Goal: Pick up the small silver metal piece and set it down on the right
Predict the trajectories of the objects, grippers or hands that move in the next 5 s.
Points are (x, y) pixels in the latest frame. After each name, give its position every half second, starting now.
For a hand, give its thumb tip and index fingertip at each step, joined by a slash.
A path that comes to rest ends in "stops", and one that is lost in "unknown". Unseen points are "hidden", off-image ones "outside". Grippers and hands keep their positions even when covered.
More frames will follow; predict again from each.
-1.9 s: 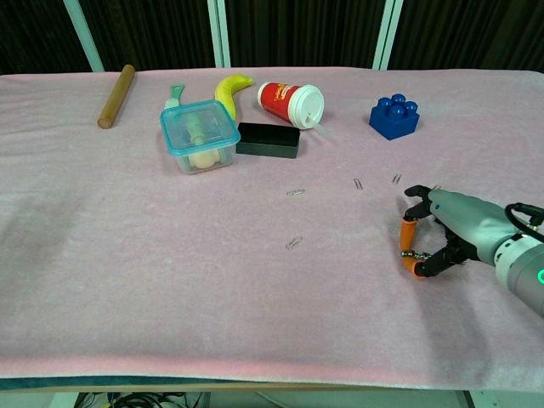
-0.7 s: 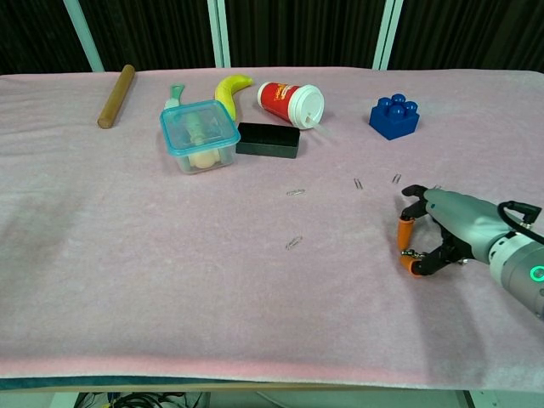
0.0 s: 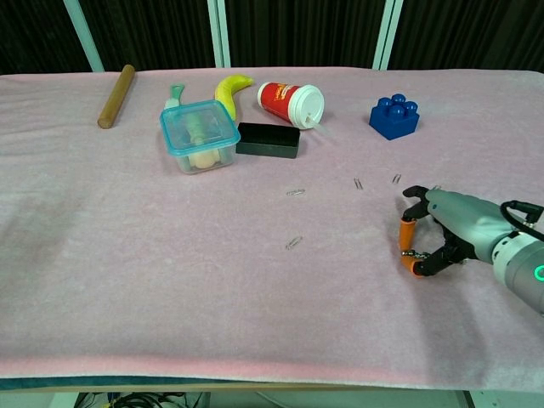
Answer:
silver magnetic bead rod: (434, 257) (434, 258) (425, 241) (404, 224) (394, 205) (380, 187) (361, 184) (334, 195) (311, 210) (299, 223) (296, 196)
silver paper clip: (294, 243) (294, 243) (294, 243) (294, 243) (294, 243) (294, 243) (294, 243) (294, 243) (294, 243) (294, 249) (290, 221)
right robot hand: (403, 258)/(405, 251) (405, 258)/(405, 252) (405, 232)/(407, 226) (403, 209)/(405, 204) (399, 186)/(401, 181) (387, 166)/(388, 161) (367, 163)/(369, 157) (338, 176)/(341, 170) (313, 192)/(316, 186) (299, 206)/(302, 200) (297, 178)/(300, 173)

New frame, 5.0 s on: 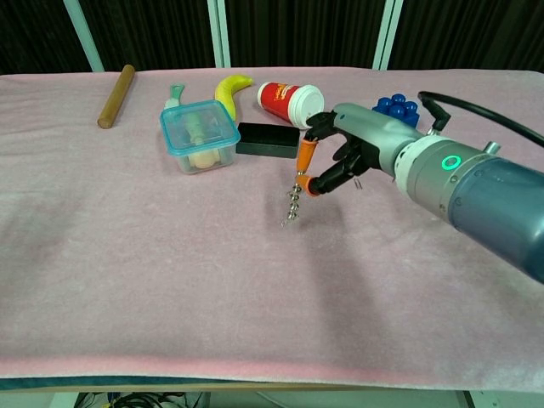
silver magnetic bead rod: (296, 196) (298, 163) (287, 171) (290, 161) (338, 161) (357, 162) (366, 159) (381, 144) (406, 151) (402, 156) (404, 159)
silver paper clip: (290, 221) (293, 188) (282, 193) (284, 184) (333, 184) (351, 184) (360, 181) (373, 166) (398, 173) (395, 176) (396, 179)
silver paper clip: (296, 193) (296, 193) (292, 190) (292, 182) (341, 184) (358, 186) (366, 183) (380, 168) (406, 176) (402, 178) (402, 181)
silver paper clip: (358, 184) (358, 184) (358, 184) (358, 184) (358, 184) (357, 182) (359, 177) (373, 164) (398, 170) (394, 173) (394, 176)
right robot hand: (297, 178)/(300, 173) (299, 145)/(303, 139) (288, 152)/(292, 148) (291, 142)/(294, 138) (339, 143)/(342, 138) (359, 144)/(363, 140) (370, 141)/(373, 136) (386, 125)/(388, 121) (412, 132)/(414, 127) (409, 136)/(412, 131) (409, 139)/(412, 134)

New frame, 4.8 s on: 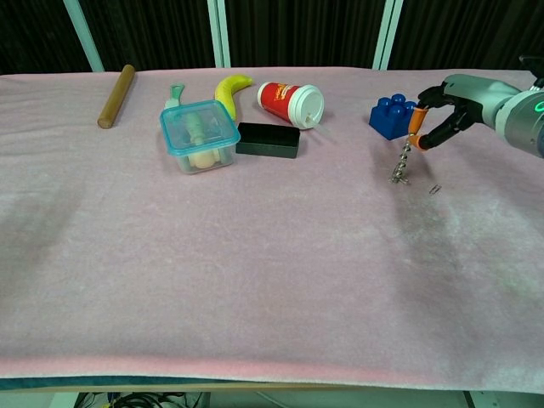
silver magnetic bead rod: (404, 158) (403, 159) (408, 153) (431, 158) (443, 165) (445, 167) (446, 168) (443, 168) (446, 165) (470, 170) (486, 188)
silver paper clip: (396, 178) (396, 180) (400, 175) (422, 180) (434, 186) (436, 189) (437, 190) (435, 190) (437, 188) (460, 195) (478, 213)
silver paper clip: (402, 180) (402, 182) (407, 177) (429, 181) (442, 188) (444, 191) (445, 192) (443, 192) (444, 189) (468, 196) (487, 212)
silver paper clip: (394, 176) (394, 177) (399, 172) (420, 177) (433, 184) (434, 186) (435, 188) (433, 187) (435, 184) (457, 190) (475, 207)
silver paper clip: (397, 178) (398, 178) (402, 174) (424, 180) (437, 187) (438, 189) (439, 190) (438, 190) (439, 188) (463, 195) (481, 211)
silver paper clip: (435, 190) (435, 190) (435, 190) (435, 190) (435, 190) (436, 190) (436, 190) (434, 190) (436, 186) (458, 190) (475, 204)
right robot hand: (410, 139)/(412, 133) (409, 140)/(412, 135) (414, 133)/(417, 128) (438, 138)/(441, 132) (451, 145)/(454, 140) (453, 147)/(455, 142) (454, 149)/(457, 143) (451, 148)/(454, 143) (454, 145)/(457, 140) (477, 152)/(479, 146) (493, 171)/(494, 164)

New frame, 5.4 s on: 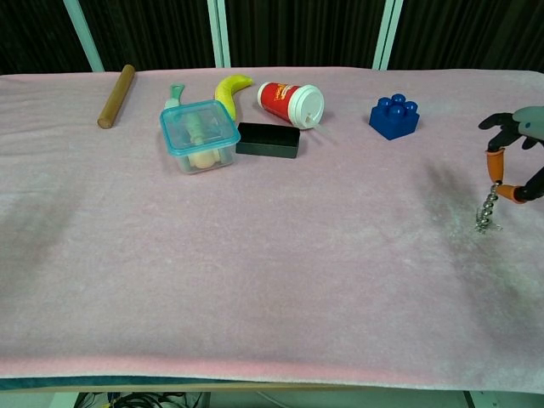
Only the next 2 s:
silver magnetic bead rod: (490, 206) (473, 216) (454, 226) stops
silver paper clip: (486, 227) (487, 224) (487, 218) stops
right robot hand: (496, 189)/(496, 182) (474, 204)/(464, 178) (456, 219)/(428, 161) (502, 176)/(477, 99) outside

